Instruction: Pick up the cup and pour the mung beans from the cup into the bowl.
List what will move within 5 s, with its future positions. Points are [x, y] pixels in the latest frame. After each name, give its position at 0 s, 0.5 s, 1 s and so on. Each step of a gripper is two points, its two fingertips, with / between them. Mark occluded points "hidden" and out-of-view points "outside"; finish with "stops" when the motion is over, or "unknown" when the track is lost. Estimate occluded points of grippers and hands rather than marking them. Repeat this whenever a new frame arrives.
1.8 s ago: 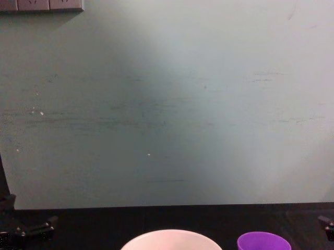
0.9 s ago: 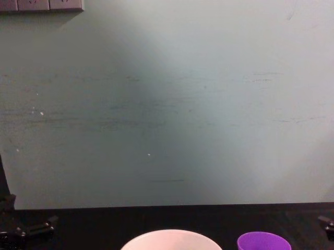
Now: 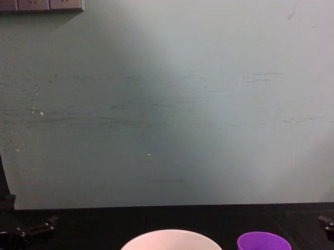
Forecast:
purple plastic cup: [264, 243] [264, 243] [264, 243] [264, 243] [264, 243] [264, 243] [264, 243] [265, 241] [268, 228] [273, 201] [272, 201]
right gripper: [320, 220]/[333, 206] [320, 224]/[333, 209] outside [264, 249]/[305, 247] [251, 249]/[295, 248] [238, 249]/[283, 247] [235, 249]/[276, 247] [236, 249]/[272, 245] [239, 234]/[276, 221] [243, 195]/[280, 182] [242, 195]/[279, 182]

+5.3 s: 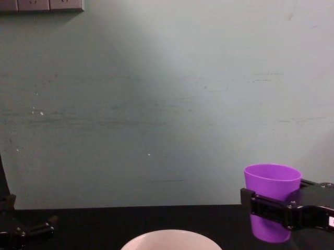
purple plastic cup: [272, 201] [272, 201] [272, 201] [272, 201] [272, 201] [272, 201] [272, 201] [272, 201] [269, 201] [253, 198] [230, 196]
right gripper: [242, 195]/[279, 182] [242, 196]/[279, 182] [242, 196]/[279, 182] [242, 196]/[279, 182] [242, 196]/[279, 182] [242, 196]/[279, 182] [242, 196]/[279, 182] [242, 196]/[279, 182] [239, 197]/[276, 181] [225, 202]/[257, 176] [208, 211]/[228, 172]

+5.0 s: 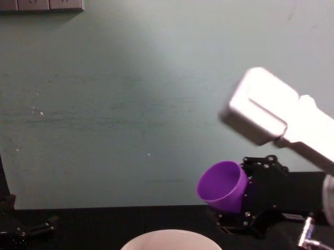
purple plastic cup: [230, 196] [218, 202] [207, 209] [197, 213] [193, 215] [191, 215] stops
mung beans: hidden hidden hidden hidden hidden hidden hidden [182, 231] [180, 233] [179, 233] [178, 237]
right gripper: [208, 211]/[228, 172] [201, 223]/[212, 178] [194, 234]/[195, 184] [188, 240]/[183, 191] [186, 241]/[178, 194] [185, 242]/[176, 196] [184, 243]/[174, 197] [184, 243]/[173, 197] stops

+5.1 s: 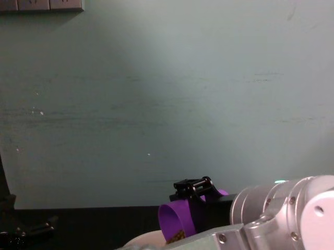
purple plastic cup: [189, 216] [191, 218] [191, 221] [190, 222] [190, 222] [189, 222] [188, 220] [189, 218] [190, 215] [190, 212] [196, 206]
mung beans: [177, 238] [178, 241] [179, 244] [179, 245] [179, 246] [178, 247] [178, 247] [179, 247] hidden hidden hidden
right gripper: [186, 243]/[171, 198] [188, 245]/[171, 200] [189, 248]/[171, 202] [189, 248]/[170, 203] [189, 248]/[169, 203] [189, 247]/[167, 203] [190, 246]/[165, 203] [193, 242]/[164, 202] [196, 238]/[162, 202] [199, 233]/[159, 202] [204, 227]/[166, 193]

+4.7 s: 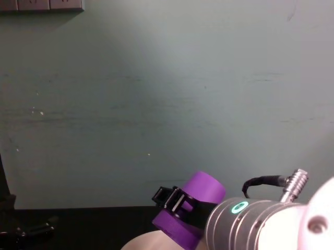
purple plastic cup: [189, 211] [201, 202] [232, 192] [267, 200] [273, 220] [268, 230] [262, 232] [261, 235] [264, 238] stops
right gripper: [200, 229]/[157, 203] [206, 226]/[172, 187] [225, 217]/[225, 170] [242, 210]/[268, 178] [245, 222]/[280, 203] [241, 231]/[276, 218] [235, 236]/[270, 223] [234, 243]/[270, 230] [236, 245]/[274, 229] [240, 217]/[281, 200] [283, 193]/[314, 178]

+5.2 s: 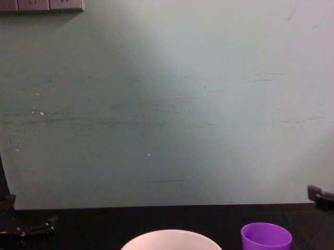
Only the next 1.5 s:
right gripper: [309, 191]/[333, 177] [323, 235]/[333, 219] [324, 238]/[333, 223] [324, 239]/[333, 224]

